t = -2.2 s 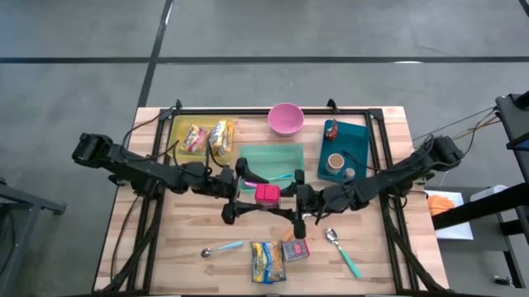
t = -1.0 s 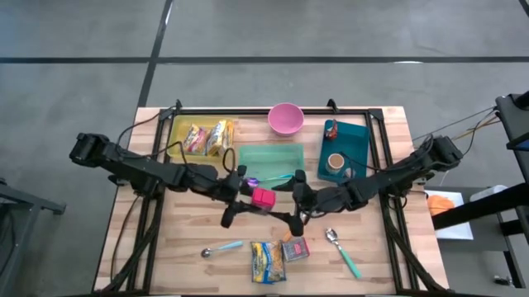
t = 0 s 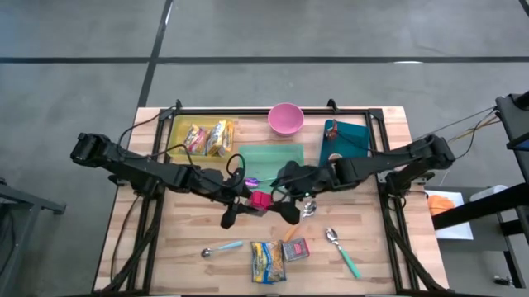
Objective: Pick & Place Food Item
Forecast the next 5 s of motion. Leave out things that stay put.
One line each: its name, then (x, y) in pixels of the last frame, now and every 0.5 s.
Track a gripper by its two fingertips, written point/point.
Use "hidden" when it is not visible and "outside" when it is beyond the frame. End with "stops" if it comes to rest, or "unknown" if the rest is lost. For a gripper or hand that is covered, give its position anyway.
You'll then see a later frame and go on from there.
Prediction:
pink box: (260, 203) (260, 203) (260, 202) (260, 200) (264, 197) (281, 183) (309, 156) (345, 132) (351, 139) (348, 146) (345, 144)
robot's left gripper: (260, 200)/(258, 210) (260, 200)/(259, 210) (260, 200)/(258, 210) (260, 200)/(258, 210) (260, 196)/(257, 215) (256, 192)/(253, 213) (253, 190)/(251, 212) stops
robot's right gripper: (267, 209)/(271, 188) (258, 216)/(261, 193) (258, 211)/(260, 193) (257, 205)/(259, 193) (262, 203)/(264, 191) (276, 187)/(281, 176) (308, 160)/(315, 151) (343, 137)/(353, 134) (342, 138)/(351, 137) (340, 145)/(349, 143) (336, 143)/(346, 142)

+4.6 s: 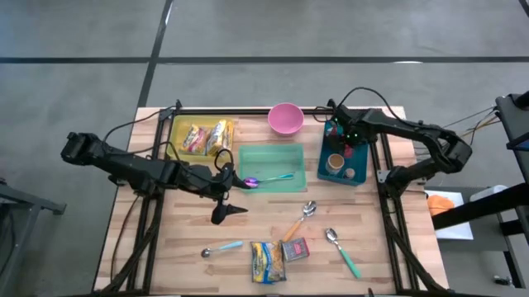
robot's right gripper: (340, 147)/(350, 145) (337, 143)/(346, 142) (336, 143)/(353, 141) (339, 140)/(356, 138) (330, 147)/(344, 140) (335, 177)/(350, 167) (338, 217)/(353, 204) (338, 248)/(353, 234) (337, 259)/(347, 247) (338, 253)/(345, 245) (341, 251)/(341, 250)

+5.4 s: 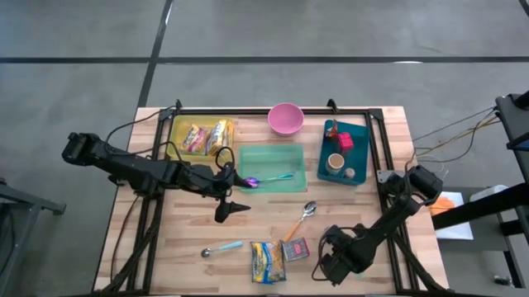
spoon with mint green handle: (343, 252) (326, 222) (310, 192) (293, 163) (284, 167) (280, 175) (279, 180) stops
robot's right gripper: (341, 248)/(342, 247) (337, 232)/(338, 231) (309, 187)/(310, 186) (287, 164)/(288, 163) (278, 168)/(278, 167) (275, 177)/(275, 176) (277, 182)/(277, 181) (275, 181)/(275, 179) (275, 180)/(275, 179) (274, 180)/(274, 178) (273, 174)/(273, 173)

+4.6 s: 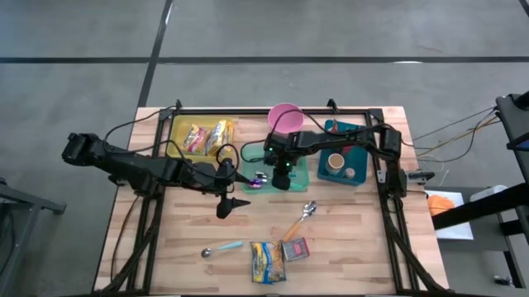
robot's left gripper: (250, 181)/(250, 203) (249, 182)/(250, 203) (249, 182)/(250, 203) (249, 182)/(250, 202) (248, 182)/(249, 203) (248, 182)/(249, 203) (248, 182)/(249, 203) (248, 183)/(249, 203) (236, 202)/(236, 221) (222, 233)/(221, 253) (224, 238)/(222, 260)
robot's right gripper: (274, 179)/(274, 178) (273, 173)/(273, 172) (273, 170)/(274, 169) (274, 172)/(274, 171) (278, 175)/(279, 173) (280, 175)/(281, 174) (288, 194)/(291, 187) (291, 207)/(300, 190) (305, 213)/(316, 196) (308, 208)/(321, 192) (305, 212)/(317, 196)

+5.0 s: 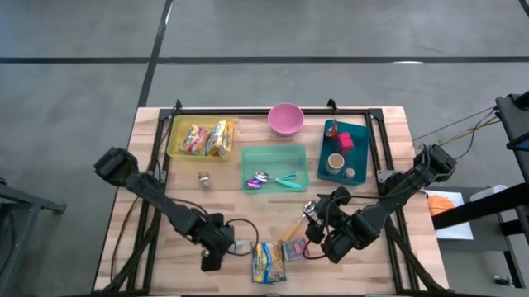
small spoon with light blue handle: (222, 248) (222, 248) (222, 248) (229, 245) (237, 241) (248, 223) (264, 184) (270, 175) (268, 184) stops
robot's left gripper: (224, 238)/(222, 260) (225, 235)/(224, 254) (223, 242)/(222, 252) (223, 246)/(223, 247) (234, 245)/(234, 246) (255, 205)/(255, 206) (270, 171)/(270, 172) (270, 175)/(270, 176) (269, 184)/(268, 186) (265, 185)/(265, 186) (264, 183)/(264, 189)

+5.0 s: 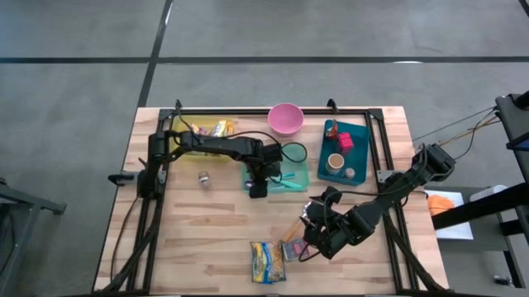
small spice jar: (204, 179) (204, 179) hidden hidden (204, 179) (204, 179) (204, 179) (204, 179) (206, 178) (215, 176) (248, 157)
robot's left gripper: (264, 183)/(264, 189) (259, 174)/(259, 187) (221, 164)/(222, 179) (197, 170)/(205, 175) (198, 173)/(208, 176) (194, 172)/(212, 174) (195, 176)/(213, 176) (201, 176)/(210, 176) (202, 177)/(211, 177) (213, 174)/(221, 173) (248, 151)/(251, 153)
robot's right gripper: (301, 216)/(310, 198) (301, 217)/(310, 198) (301, 220)/(309, 202) (299, 221)/(307, 202) (297, 222)/(306, 203) (296, 224)/(305, 206) (294, 226)/(302, 207) (294, 228)/(301, 209) (293, 228)/(301, 209) (290, 224)/(300, 205) (285, 207)/(301, 191)

